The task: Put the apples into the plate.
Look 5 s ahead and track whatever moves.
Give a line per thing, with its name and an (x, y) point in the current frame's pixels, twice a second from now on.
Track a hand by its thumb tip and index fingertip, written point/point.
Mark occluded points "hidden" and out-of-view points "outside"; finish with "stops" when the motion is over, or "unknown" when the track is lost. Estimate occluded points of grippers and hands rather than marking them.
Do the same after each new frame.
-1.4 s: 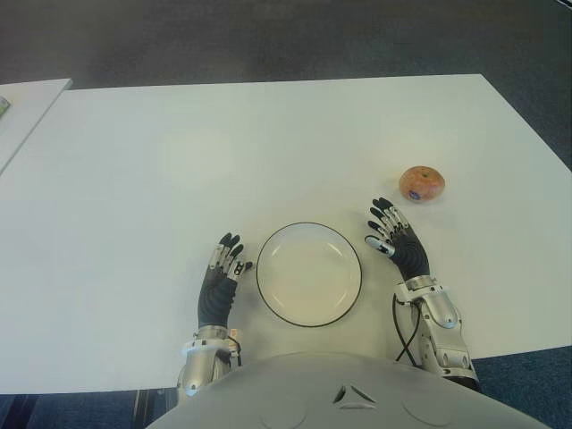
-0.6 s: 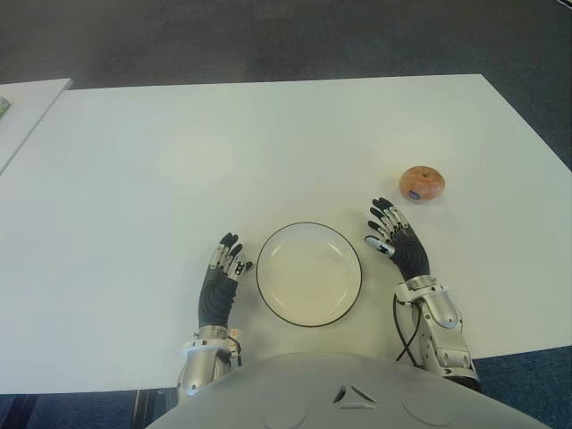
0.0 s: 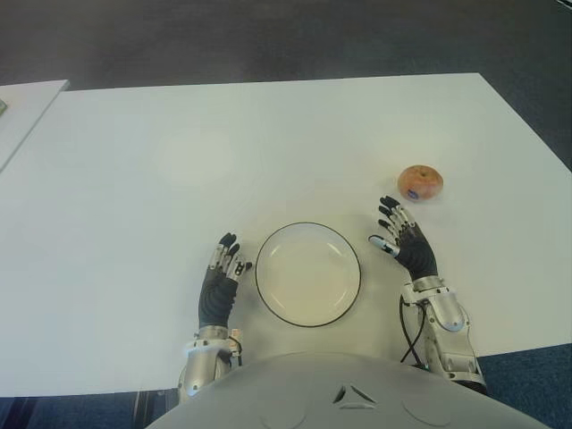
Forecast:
left robot hand: (250, 264)/(230, 234) (252, 263)/(233, 231) (255, 262)/(235, 227) (257, 260)/(238, 224) (259, 258)/(241, 222) (259, 257)/(241, 222) stops
right robot hand: (369, 238)/(385, 197) (370, 217)/(376, 167) (370, 196)/(367, 138) (374, 174)/(366, 113) (390, 153)/(395, 104) (395, 152)/(404, 108) (396, 154)/(409, 114) (390, 163)/(403, 123) (382, 173)/(393, 133) (376, 179)/(387, 142) (372, 184)/(382, 148)

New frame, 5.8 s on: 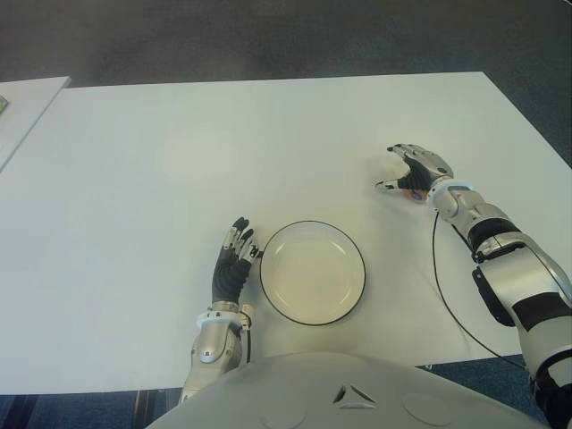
red apple: (424, 184) (425, 184) (429, 184) (430, 184) (430, 185) (430, 185) (431, 185) (432, 185) (433, 185) (436, 186) (441, 186)
right robot hand: (376, 186)/(387, 149) (378, 186)/(391, 149) (383, 186)/(398, 149) (384, 186)/(400, 149) (385, 187)/(400, 150) (385, 189)/(399, 152) (386, 189)/(400, 152) (387, 188)/(401, 152) (388, 188)/(402, 152) (393, 191)/(407, 159) (400, 196)/(416, 170)

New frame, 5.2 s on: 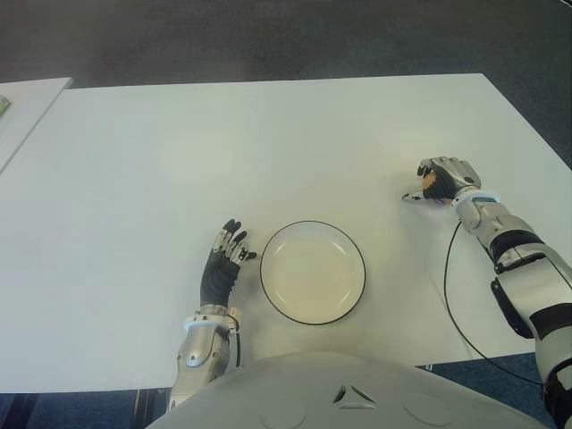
red apple: (443, 187) (444, 187) (445, 186) (446, 186) (446, 186) (446, 185) (445, 184) (439, 179) (434, 170) (432, 163) (426, 157)
right robot hand: (403, 198)/(419, 174) (402, 194)/(421, 173) (403, 193)/(422, 172) (403, 191)/(423, 171) (403, 190)/(423, 170) (402, 189)/(423, 169) (401, 189)/(421, 169) (397, 185)/(416, 163) (392, 178)/(409, 153) (391, 175)/(407, 147) (385, 172)/(400, 141)

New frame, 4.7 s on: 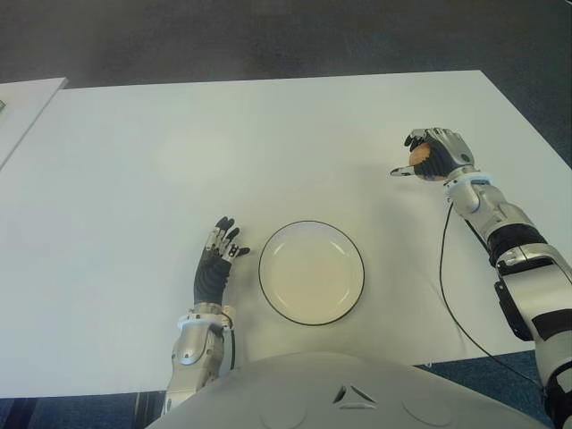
red apple: (432, 161) (419, 157) (398, 157) (378, 157) (360, 158) (335, 179) (316, 199) (309, 214) (309, 224) (315, 237) (318, 246)
right robot hand: (391, 173)/(406, 145) (379, 173)/(392, 142) (362, 178)/(370, 142) (345, 183)/(348, 143) (329, 188)/(328, 145) (307, 214)/(302, 169) (293, 238)/(282, 193) (290, 256)/(274, 211) (293, 267)/(275, 224) (302, 282)/(280, 240) (303, 288)/(271, 234)

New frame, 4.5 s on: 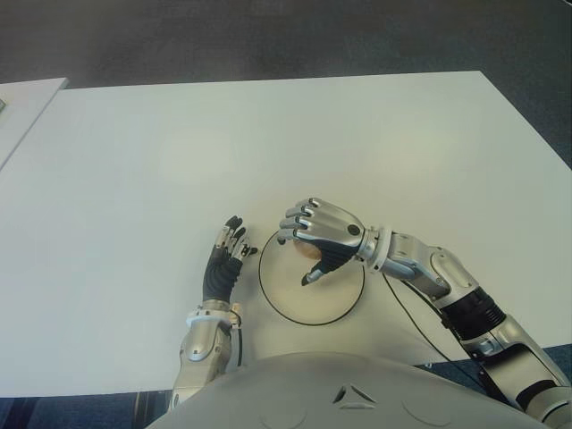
red apple: (316, 238) (318, 246) (320, 255) (307, 274) (287, 282) (291, 266) (295, 255) (300, 258) (302, 266) (297, 267) (290, 264)
left robot hand: (256, 250)/(236, 216) (255, 249)/(236, 217) (254, 248)/(236, 217) (253, 248)/(232, 217) (251, 246)/(232, 216) (252, 246)/(232, 216) (252, 249)/(231, 217) (244, 251)/(225, 218) (231, 247)/(219, 221) (229, 247)/(216, 225) (228, 252)/(214, 229)
right robot hand: (303, 283)/(281, 241) (303, 288)/(270, 234) (302, 292)/(261, 227) (304, 290)/(262, 226) (302, 287)/(263, 221) (316, 224)/(294, 163) (351, 169)/(348, 128) (384, 176)/(382, 147) (402, 194)/(398, 174) (396, 217)/(393, 193) (391, 222)/(392, 195)

